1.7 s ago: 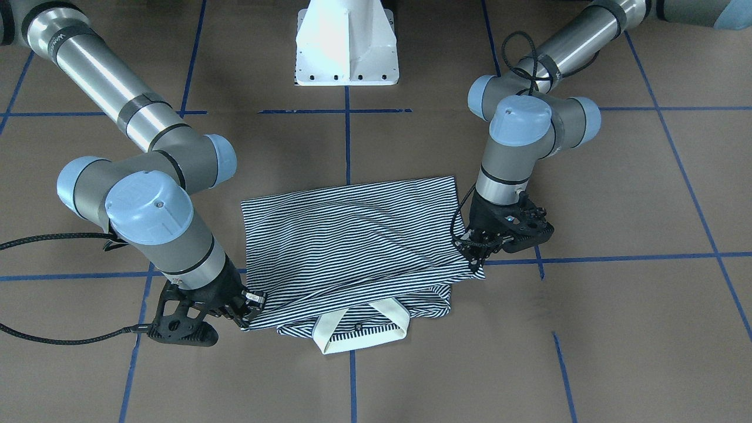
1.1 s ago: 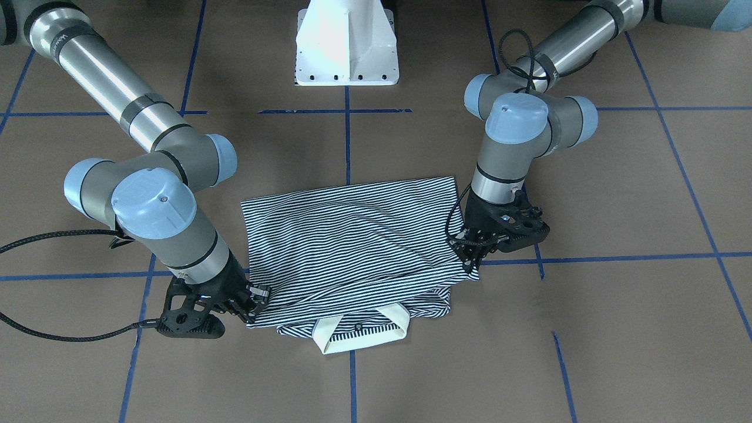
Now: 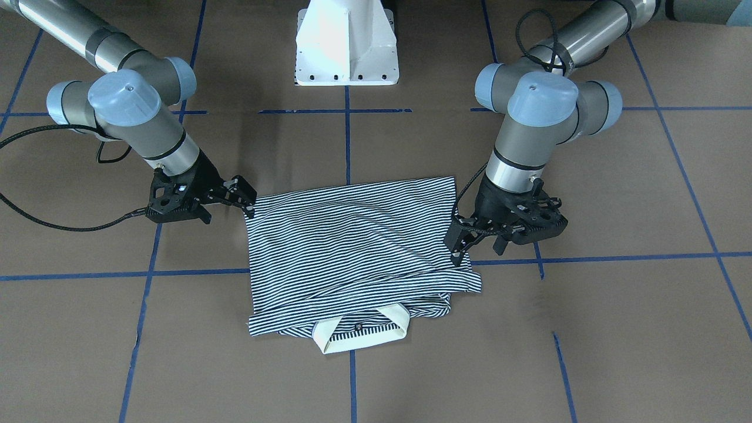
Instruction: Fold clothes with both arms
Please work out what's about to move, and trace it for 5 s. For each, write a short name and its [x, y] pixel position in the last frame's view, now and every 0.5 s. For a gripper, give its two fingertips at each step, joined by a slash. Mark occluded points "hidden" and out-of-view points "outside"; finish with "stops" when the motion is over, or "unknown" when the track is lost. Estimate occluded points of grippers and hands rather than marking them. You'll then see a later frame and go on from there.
striped shirt with white collar: [356, 258] [356, 258] [356, 258] [348, 250] [311, 209] [280, 172] [269, 148] [264, 137] stops
robot's left gripper: [495, 254]/[455, 264] [494, 249]/[454, 258] [494, 248]/[454, 258] [494, 248]/[454, 257] [492, 246]/[451, 255] [491, 240]/[451, 247] [490, 236]/[449, 242] [472, 215]/[432, 220] [406, 144]/[374, 151] [389, 123]/[361, 133] [386, 129]/[361, 139]
robot's right gripper: [252, 217]/[212, 223] [267, 202]/[230, 206] [260, 209]/[245, 211] [251, 207]/[250, 207] [225, 154]/[224, 154] [213, 83]/[213, 83] [228, 44]/[226, 44] [251, 44]/[229, 49] [269, 75]/[233, 84] [271, 92]/[235, 102] [272, 94]/[235, 103]

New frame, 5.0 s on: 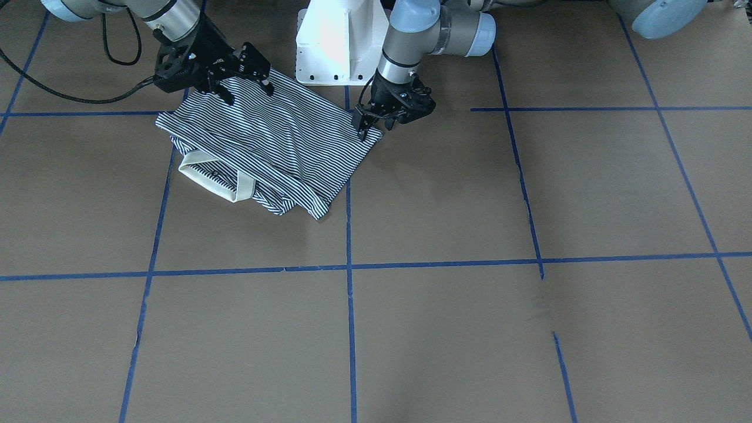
striped shirt with white collar: [264, 137] [264, 137] [264, 137] [276, 149] [300, 173] [324, 198] [343, 220] [356, 239] [362, 249] stops
robot's left gripper: [386, 129]/[361, 139] [380, 133]/[360, 140] [373, 139]/[366, 141] [374, 148]/[373, 148] [404, 188]/[403, 188] [420, 243]/[419, 243] [424, 314]/[423, 314] [430, 347]/[422, 349] [469, 347]/[424, 355] [499, 272]/[452, 276] [508, 194]/[459, 192]
robot's right gripper: [272, 94]/[235, 103] [271, 95]/[235, 104] [271, 95]/[235, 104] [271, 95]/[234, 104] [270, 96]/[233, 105] [267, 101]/[231, 110] [269, 105]/[232, 113] [277, 110]/[240, 118] [275, 124]/[236, 132] [300, 147]/[257, 151] [335, 159]/[293, 161]

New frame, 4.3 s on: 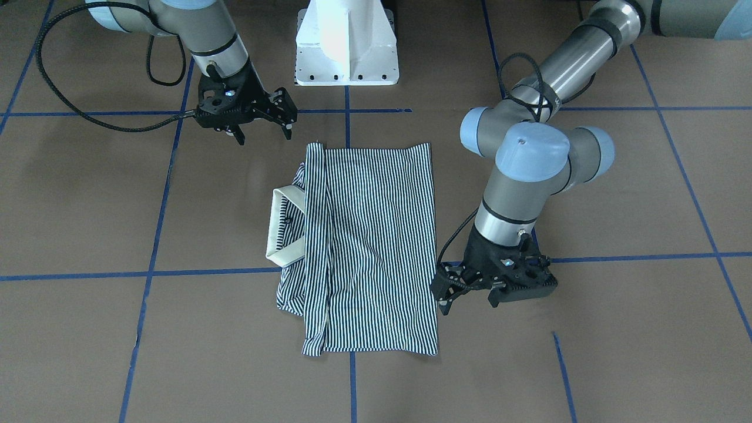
robot's left gripper: [488, 308]/[442, 314] [510, 211]/[461, 210] [504, 188]/[455, 186] stops
robot's right gripper: [289, 137]/[246, 143] [322, 155]/[280, 158] [343, 167]/[304, 168] [334, 167]/[296, 167] [329, 167]/[291, 166] [322, 165]/[285, 165] [314, 163]/[277, 162] [302, 166]/[264, 164] [269, 168]/[229, 166] [278, 165]/[236, 165] [319, 192]/[279, 197]

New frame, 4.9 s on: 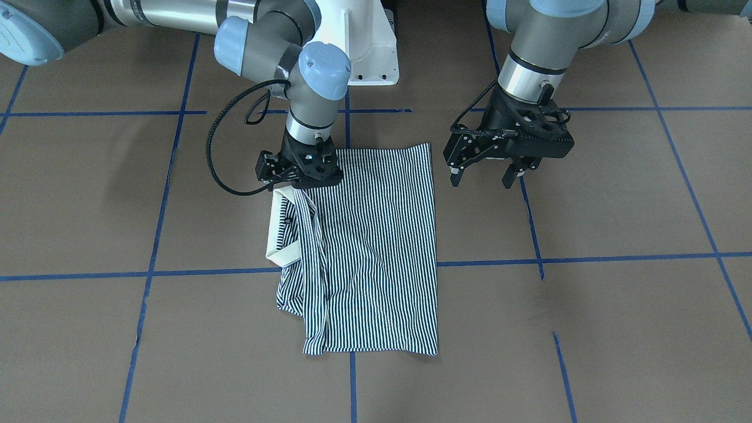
robot's right gripper: [312, 185]/[271, 189] [323, 206]/[284, 211] [317, 212]/[278, 217] [305, 218]/[265, 223] [264, 232]/[220, 237] [257, 245]/[210, 253] [300, 274]/[254, 285] [323, 275]/[279, 287] [321, 272]/[279, 283] [301, 280]/[258, 290] [235, 296]/[186, 309]

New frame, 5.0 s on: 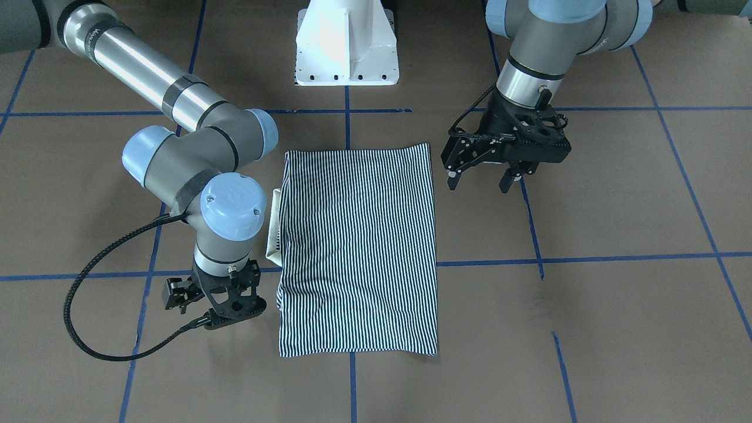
robot's left gripper: [500, 191]/[452, 187] [498, 187]/[450, 183] [497, 171]/[455, 174] [447, 144]/[416, 157] [440, 147]/[412, 161] [438, 148]/[412, 162] [435, 148]/[411, 161] [431, 150]/[412, 160] stops
robot's right gripper: [235, 296]/[185, 309] [276, 284]/[224, 299] [300, 228]/[250, 241] [312, 176]/[265, 184] [317, 167]/[271, 173] stops

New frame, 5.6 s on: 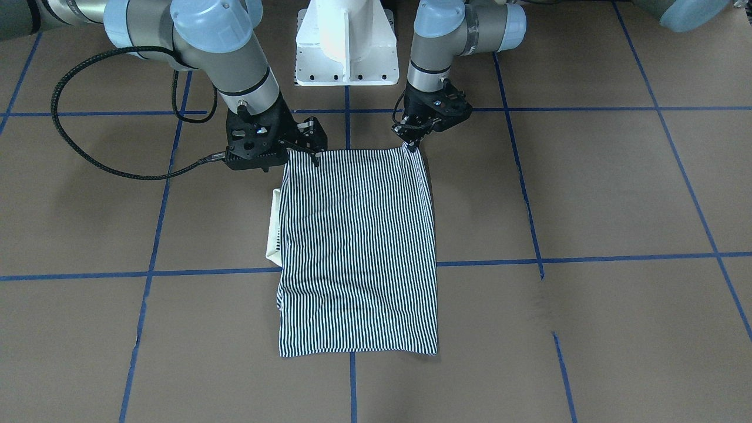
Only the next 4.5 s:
robot's right gripper: [316, 163]/[270, 168] [326, 151]/[283, 148] [339, 141]/[303, 129] [334, 156]/[302, 140] [327, 170]/[292, 156] [340, 185]/[312, 166] [335, 185]/[309, 163] stops

